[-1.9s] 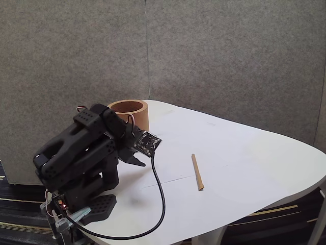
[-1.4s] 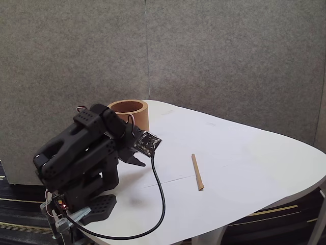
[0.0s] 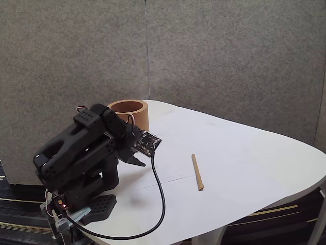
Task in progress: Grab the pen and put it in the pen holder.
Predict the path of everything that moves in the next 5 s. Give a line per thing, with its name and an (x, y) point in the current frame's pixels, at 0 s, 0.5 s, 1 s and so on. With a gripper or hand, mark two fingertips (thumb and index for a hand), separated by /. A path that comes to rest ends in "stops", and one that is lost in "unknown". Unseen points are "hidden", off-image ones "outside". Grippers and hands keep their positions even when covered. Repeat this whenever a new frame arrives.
black robot gripper: (145, 165)/(156, 145) (145, 165)/(156, 145) (145, 165)/(156, 145) (145, 165)/(156, 145) (145, 165)/(156, 145) (145, 165)/(156, 145) (145, 165)/(156, 145) (145, 165)/(156, 145) (145, 165)/(156, 145) (145, 165)/(156, 145) (146, 135)/(158, 109)

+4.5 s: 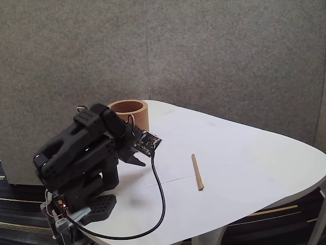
black robot gripper: (145, 165)/(156, 145) (146, 135)/(158, 109) (146, 131)/(157, 103) (145, 117)/(156, 89) (150, 106)/(162, 80) (162, 115)/(178, 93) (176, 144)/(198, 129) (184, 166)/(209, 157) (183, 172)/(208, 165) (184, 174)/(209, 168) (187, 173)/(199, 170)

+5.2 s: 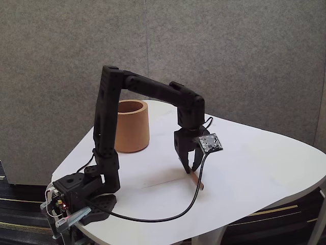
tan wooden pen: (192, 173) (192, 173) (175, 142) (154, 103) (143, 78) (144, 76) (133, 65) (131, 82) (129, 99) (128, 109) (130, 112)
black robot gripper: (188, 173)/(194, 170) (188, 173)/(194, 171) (173, 143)/(177, 140) (153, 105)/(155, 101) (143, 81)/(143, 76) (146, 77)/(144, 73) (137, 65)/(132, 64) (134, 81)/(129, 80) (132, 99)/(125, 97) (132, 101)/(121, 99) (132, 90)/(117, 87)

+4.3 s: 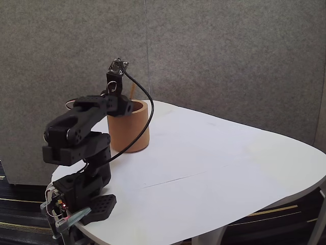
tan wooden pen: (128, 108) (129, 111) (130, 114) stops
black robot gripper: (132, 106)/(122, 104) (132, 94)/(119, 92) (132, 83)/(115, 80) (146, 71)/(129, 66) (153, 91)/(146, 75) (144, 136)/(151, 116) (140, 161)/(154, 141) (140, 166)/(155, 146) stops

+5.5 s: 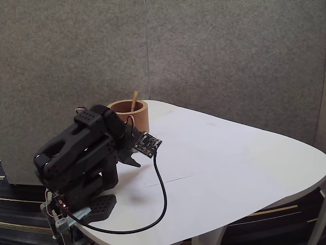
tan wooden pen: (131, 116) (131, 116) (131, 116) (131, 116) (130, 111) hidden hidden (202, 165) stops
human hand: outside outside outside (109, 53)/(122, 58) (150, 114)/(155, 117) (199, 166)/(206, 169) (199, 172)/(207, 174) outside outside outside outside

